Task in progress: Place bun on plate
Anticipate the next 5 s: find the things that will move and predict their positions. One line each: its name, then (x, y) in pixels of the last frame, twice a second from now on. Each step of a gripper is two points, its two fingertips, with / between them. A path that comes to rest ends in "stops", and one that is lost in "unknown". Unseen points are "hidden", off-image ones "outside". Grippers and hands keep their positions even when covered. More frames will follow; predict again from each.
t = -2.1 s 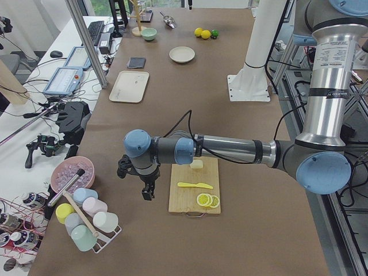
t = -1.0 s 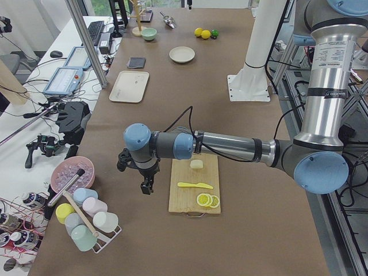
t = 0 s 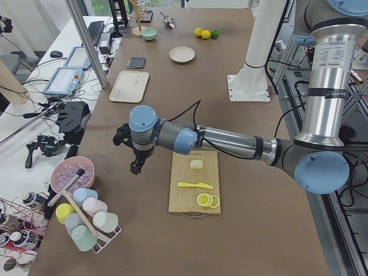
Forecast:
round cream plate: (182, 55) (182, 55) (182, 55) (182, 55) (181, 57) (180, 59) (181, 63) (182, 68) (184, 76) (185, 83) (186, 88)
robot's left gripper: (139, 171)/(149, 154) (140, 171)/(151, 155) (144, 170)/(155, 154) (143, 169)/(154, 153) stops
robot's right gripper: (187, 1)/outside (185, 5)/(184, 1) (184, 23)/(184, 18) (184, 44)/(184, 40) (184, 50)/(185, 48) (185, 52)/(185, 50) (184, 58)/(184, 58) (184, 61)/(184, 61) (187, 70)/(187, 70) (190, 78)/(190, 78) (182, 72)/(184, 69)

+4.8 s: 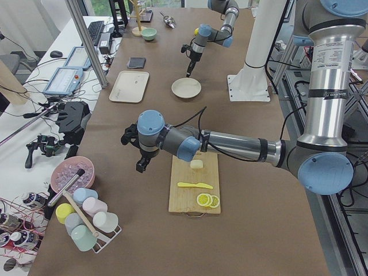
small pale bun: (197, 164) (197, 164) (197, 164) (197, 164) (195, 159) (191, 147) (187, 134) (184, 113) (181, 89) (183, 88) (185, 88)
robot's left gripper: (144, 169)/(154, 153) (156, 165)/(164, 148) (184, 169)/(188, 153) (194, 170)/(197, 155) (193, 170)/(195, 160) (193, 162)/(194, 157) (188, 140)/(190, 135) (177, 108)/(178, 103) (179, 91)/(179, 87) (180, 89)/(180, 85) (185, 91)/(185, 82)
robot's right gripper: (187, 77)/(188, 76) (175, 58)/(178, 53) (171, 37)/(173, 32) (172, 33)/(173, 28) (172, 33)/(173, 28) (172, 33)/(173, 28) (172, 33)/(173, 28) (174, 30)/(175, 25) (180, 15)/(180, 10) (187, 5)/(186, 1) (190, 3)/outside

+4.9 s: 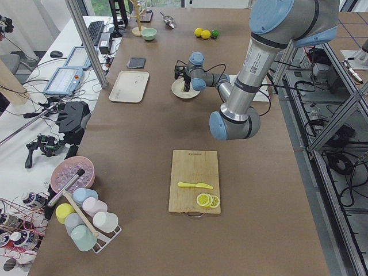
robot's left gripper: (184, 90)/(185, 83) (181, 87)/(181, 75) (173, 103)/(176, 92) (148, 153)/(159, 140) (154, 202)/(166, 183) (162, 205)/(168, 184) (163, 208)/(168, 186) (166, 215)/(170, 193) (169, 218)/(172, 195) stops

